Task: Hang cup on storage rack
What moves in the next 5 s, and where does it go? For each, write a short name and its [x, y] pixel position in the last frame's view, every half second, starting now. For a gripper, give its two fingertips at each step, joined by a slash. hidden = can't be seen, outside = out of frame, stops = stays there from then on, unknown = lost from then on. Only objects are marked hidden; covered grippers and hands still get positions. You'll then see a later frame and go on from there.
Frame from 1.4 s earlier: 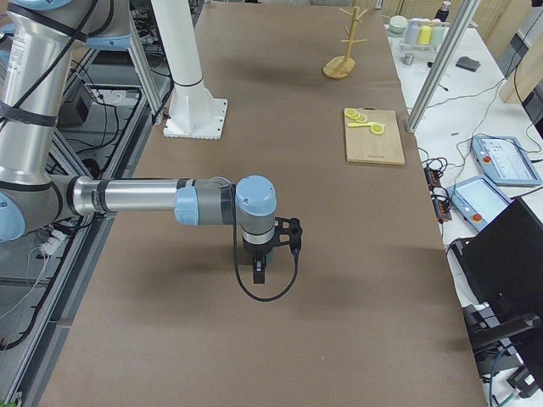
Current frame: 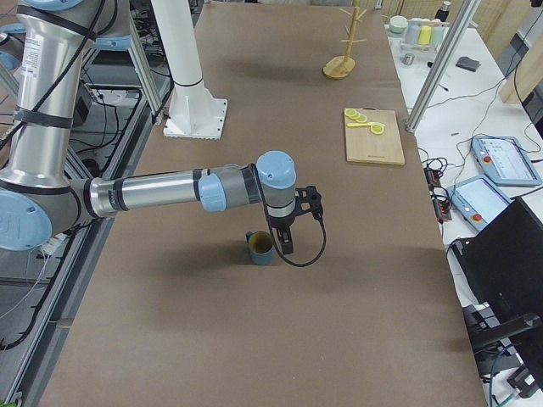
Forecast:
dark blue cup with yellow interior: [260, 248] [260, 248] [260, 248] [260, 248] [260, 248] [268, 243] [277, 237] [291, 225] [316, 198] [324, 162] [318, 142]
robot's right gripper: [280, 224]/[287, 251] [277, 234]/[286, 259] [272, 241]/[280, 265] [264, 244]/[272, 268] [263, 245]/[270, 263] [267, 252]/[268, 254] [275, 248]/[275, 249] [294, 232]/[294, 233] [316, 203]/[315, 204] [324, 165]/[323, 165] [312, 133]/[312, 134]

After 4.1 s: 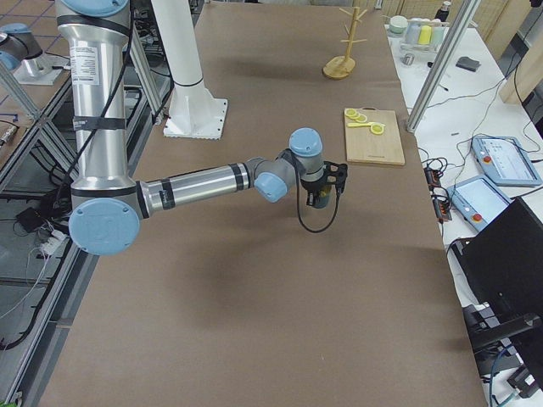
dark blue cup with yellow interior: [319, 194] [325, 157] [317, 140] [306, 125] [296, 111] [293, 111] stops
robot's left gripper: outside outside outside outside outside outside outside outside outside outside [314, 9]/[306, 12]
robot's right gripper: [318, 198]/[318, 199] [323, 159]/[323, 160] [309, 130]/[309, 130] [295, 116]/[294, 116] [288, 110]/[287, 111] [286, 108]/[284, 109] [291, 102]/[281, 108] [302, 101]/[290, 113] [317, 125]/[308, 138] [326, 152]/[323, 168] [326, 188]/[327, 208]

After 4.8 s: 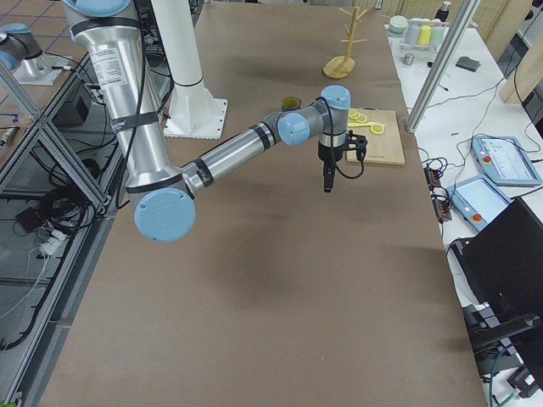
robot's left gripper: [313, 2]/[306, 5] [315, 16]/[306, 20] [317, 41]/[307, 46] [313, 74]/[301, 79] [312, 89]/[300, 95] [310, 97]/[297, 102] [306, 101]/[293, 106] [303, 104]/[291, 109] stops
robot's right gripper: [328, 172]/[327, 191] [321, 202]/[323, 225] [303, 230]/[305, 257] [293, 253]/[294, 281] [294, 254]/[294, 282] [296, 253]/[295, 281] [296, 252]/[296, 280] stops

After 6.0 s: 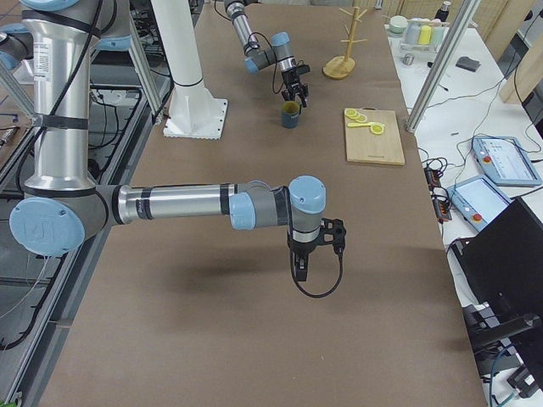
dark blue cup with yellow interior: [290, 114] [287, 117] [287, 115] [288, 111] [290, 107] [297, 98] [311, 85] [326, 72] [346, 50] [354, 40] [359, 32]
robot's left gripper: [305, 109]/[296, 113] [300, 112]/[292, 115] [297, 114]/[290, 115] [294, 115]/[293, 115] [295, 112]/[295, 112] [301, 105]/[301, 105] [306, 98]/[306, 98] [319, 86]/[319, 85] [337, 66]/[337, 65] [347, 54]/[347, 54] [351, 46]/[352, 45]

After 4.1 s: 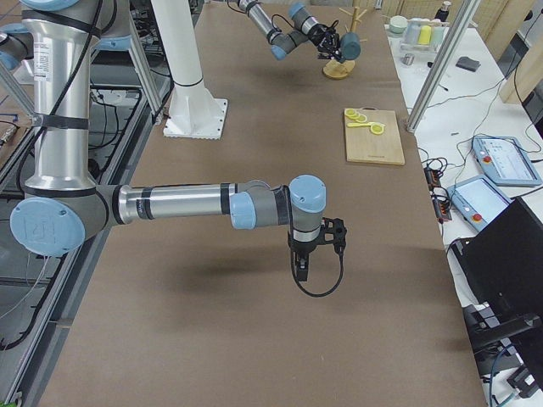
dark blue cup with yellow interior: [349, 47] [354, 39] [360, 31] [364, 23] [365, 20] [363, 21] [361, 22] [359, 24] [357, 25] stops
robot's left gripper: [339, 63]/[340, 63] [347, 53]/[348, 53] [352, 45]/[353, 44] [357, 36]/[357, 36] [357, 34]/[358, 33] [355, 35]/[356, 35] [354, 36]/[354, 35] [352, 39]/[352, 39] [348, 39]/[348, 38] [346, 39]/[347, 38] [343, 42]/[349, 34]

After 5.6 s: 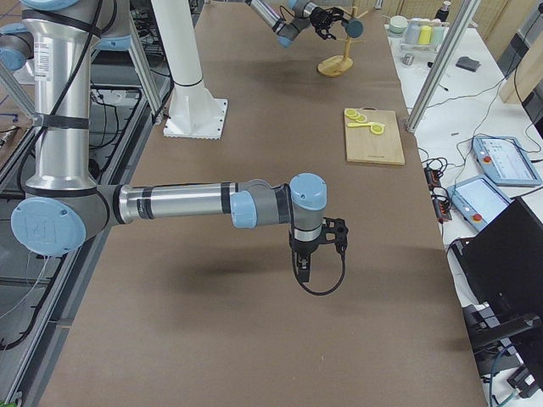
robot's left gripper: [336, 41]/[347, 26] [332, 34]/[343, 18] [326, 25]/[337, 8] [318, 23]/[327, 4] [313, 24]/[318, 4] [311, 24]/[307, 10] [317, 16]/[308, 12] [324, 11]/[313, 15] outside/[321, 8] outside/[320, 0] outside/[313, 2]

